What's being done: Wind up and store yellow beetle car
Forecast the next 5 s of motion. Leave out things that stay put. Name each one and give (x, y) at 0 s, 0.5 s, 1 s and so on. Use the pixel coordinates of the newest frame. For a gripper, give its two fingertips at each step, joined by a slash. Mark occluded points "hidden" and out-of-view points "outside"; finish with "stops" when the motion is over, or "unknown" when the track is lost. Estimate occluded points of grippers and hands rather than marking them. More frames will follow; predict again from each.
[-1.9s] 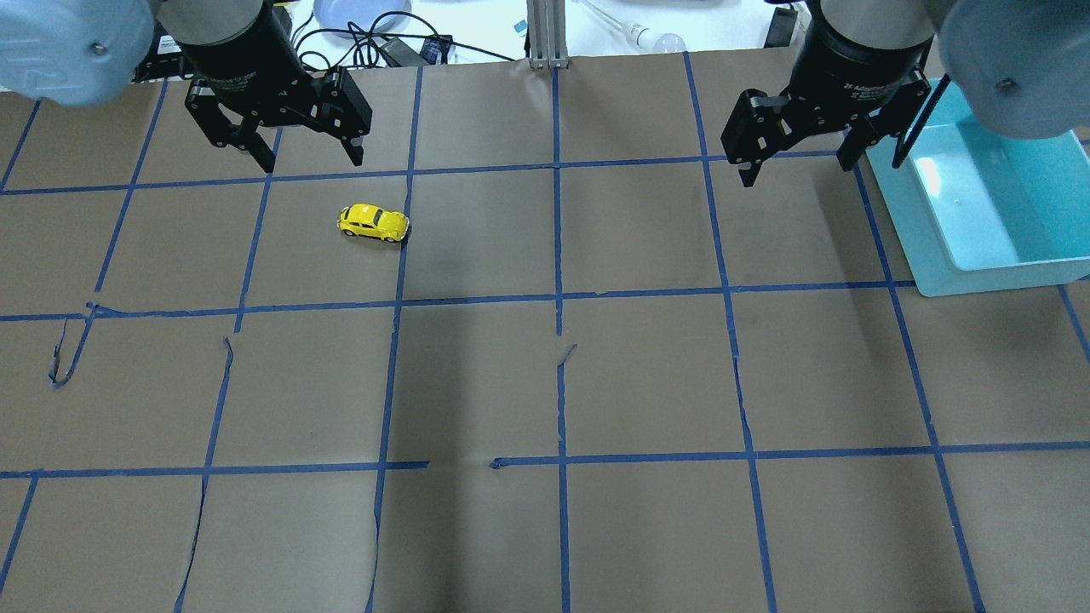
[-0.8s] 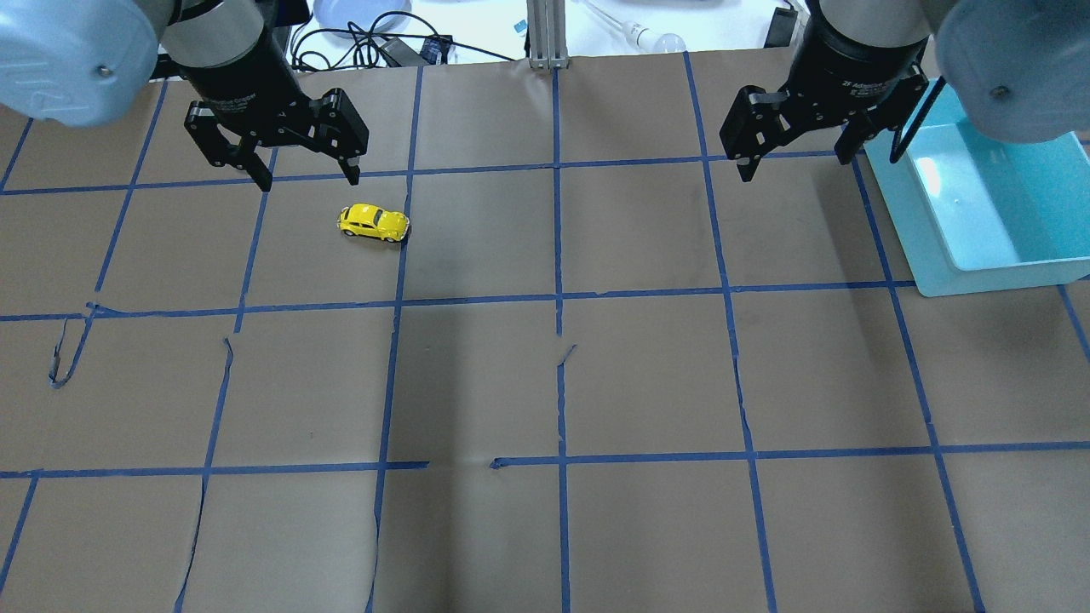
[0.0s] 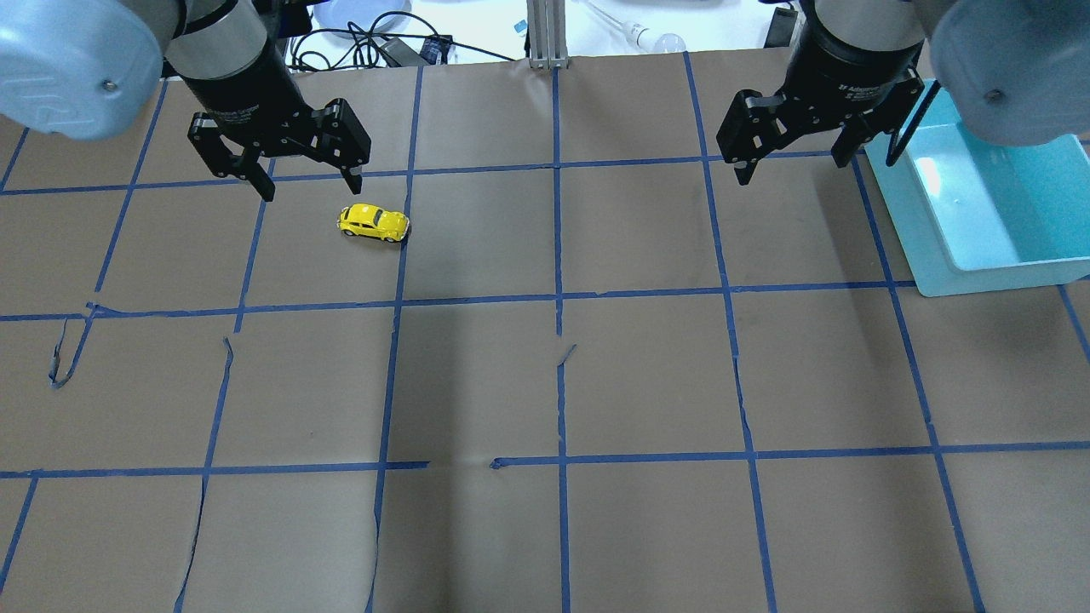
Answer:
robot's left gripper: (276, 196)/(355, 188) (278, 199)/(358, 191) (278, 199)/(357, 192) (276, 199)/(355, 191) (272, 198)/(352, 190) (283, 177)/(358, 164) (313, 183)/(364, 141) (332, 211)/(360, 164) (350, 229)/(372, 182) (361, 244)/(382, 199) (375, 234)/(385, 210)

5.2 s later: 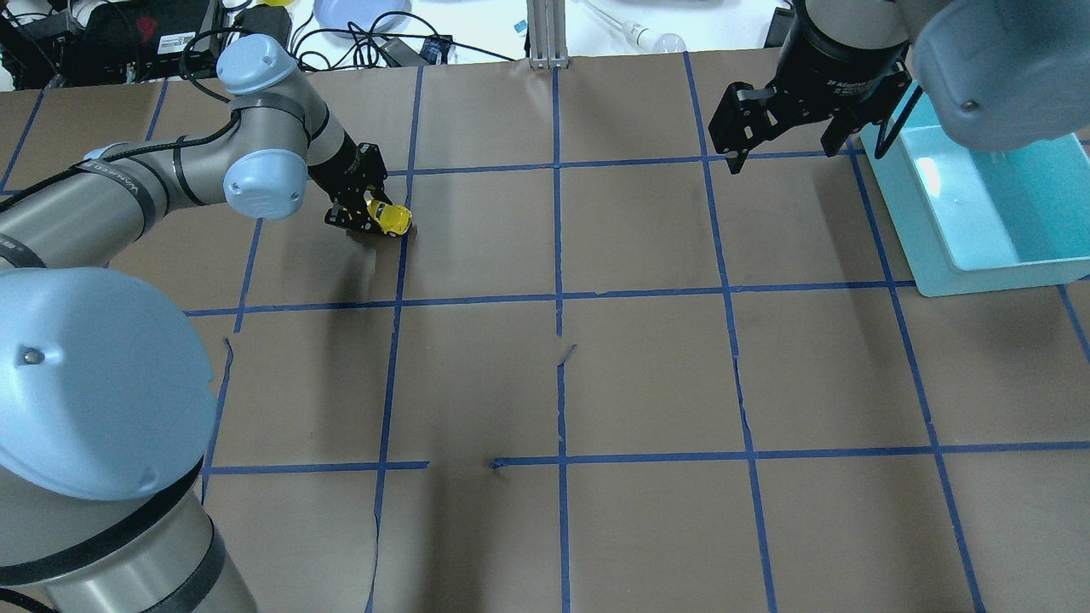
yellow beetle toy car: (380, 216) (411, 199) (409, 205) (404, 212) (380, 215) (342, 216) (309, 220) (296, 223) (486, 218) (690, 218) (824, 223)
robot's left gripper: (378, 228)/(387, 206) (411, 211)/(415, 188) (421, 215)/(424, 192) (406, 225)/(409, 203) (380, 228)/(385, 206) (344, 231)/(350, 209) (296, 237)/(302, 216) (272, 234)/(280, 202) (255, 215)/(273, 164) (220, 144)/(278, 106) (226, 120)/(306, 102)
robot's right gripper: (736, 165)/(822, 150) (734, 161)/(820, 145) (733, 160)/(819, 144) (732, 160)/(818, 144) (731, 161)/(817, 146) (729, 162)/(814, 147) (727, 164)/(812, 149) (726, 163)/(811, 148) (726, 160)/(810, 145) (721, 156)/(805, 140) (718, 157)/(801, 141)

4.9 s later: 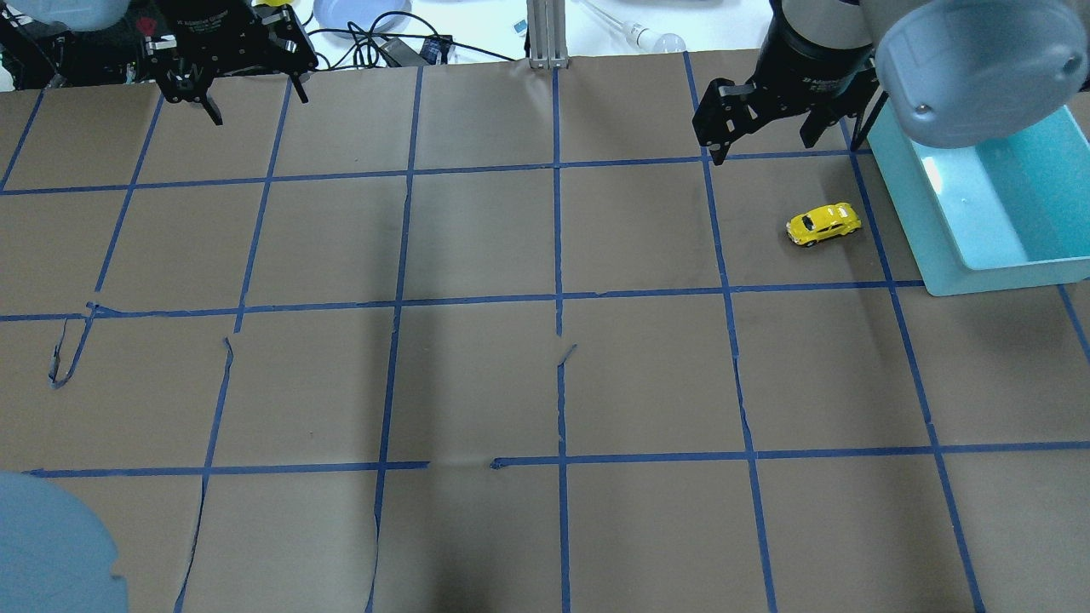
yellow beetle toy car: (824, 223) (824, 223) (824, 223) (824, 223) (824, 223) (824, 223) (824, 223) (828, 217) (832, 209) (876, 173) (997, 136)
robot's left gripper: (224, 120)/(301, 99) (256, 117)/(339, 118) (270, 132)/(349, 131) (259, 159)/(337, 159) (258, 163)/(337, 163) (252, 162)/(330, 162) (255, 158)/(333, 159) stops
robot's right gripper: (719, 156)/(802, 141) (717, 158)/(800, 142) (717, 158)/(800, 142) (722, 160)/(802, 140) (785, 186)/(818, 142) (826, 206)/(822, 155) (818, 227)/(802, 179) (832, 238)/(811, 192) (828, 233)/(817, 210) (877, 187)/(868, 162) (1004, 144)/(995, 118)

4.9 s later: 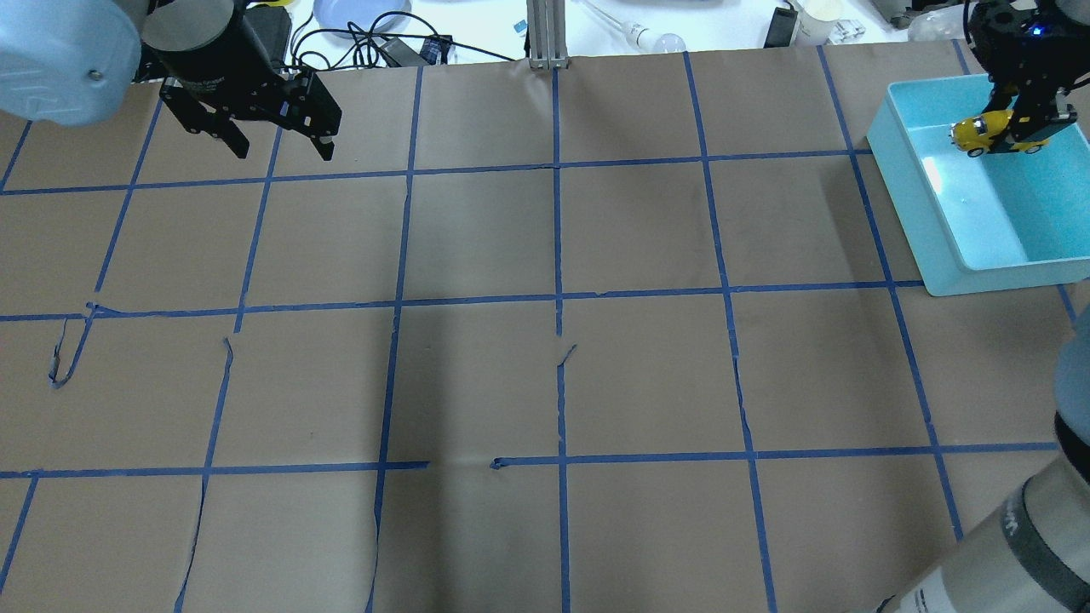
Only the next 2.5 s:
yellow beetle toy car: (996, 133) (1001, 153) (982, 180) (978, 207) stops
robot's right gripper: (996, 146)/(987, 120) (1005, 162)/(996, 138) (982, 192)/(972, 168) (994, 199)/(976, 161) (952, 166)/(947, 113) (786, 153)/(803, 101)

